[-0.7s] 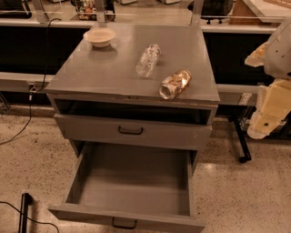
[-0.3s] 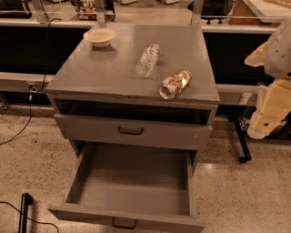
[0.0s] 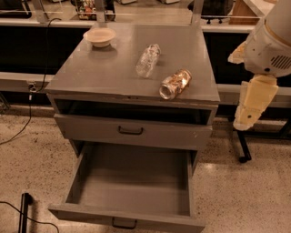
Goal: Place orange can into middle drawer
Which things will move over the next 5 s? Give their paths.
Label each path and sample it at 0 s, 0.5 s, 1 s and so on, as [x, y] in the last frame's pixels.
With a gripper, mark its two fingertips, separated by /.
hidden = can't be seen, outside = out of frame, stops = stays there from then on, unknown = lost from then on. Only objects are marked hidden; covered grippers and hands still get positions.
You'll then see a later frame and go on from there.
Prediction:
orange can: [176, 84] [176, 84] [176, 84] [176, 84] [176, 84] [175, 85] [175, 84] [178, 93] [174, 101] [166, 112] [158, 128]
robot gripper: [229, 60]/[240, 127] [199, 44]/[220, 100] [177, 43]/[205, 90] [165, 51]/[194, 90] [165, 68]/[187, 95] [164, 79]/[180, 99] [164, 77]/[178, 97] [168, 84]/[177, 107] [165, 91]/[171, 115] [158, 102]/[161, 125] [150, 119]/[152, 140]

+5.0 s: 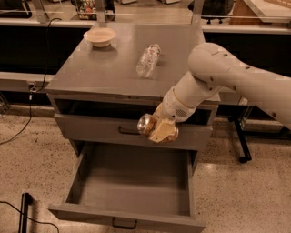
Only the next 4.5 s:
orange can: [158, 128] [156, 147] [154, 167] [150, 174] [146, 178] [144, 182] [142, 186] [141, 188] [139, 192] [135, 195]
robot gripper: [150, 119]/[152, 140] [149, 139]/[149, 158] [147, 159]/[146, 176] [144, 166]/[143, 182] [141, 171]/[139, 187] [140, 174]/[138, 190] [138, 179]/[136, 195] [137, 182]/[135, 198] [138, 179]/[134, 203] [142, 172]/[133, 209]

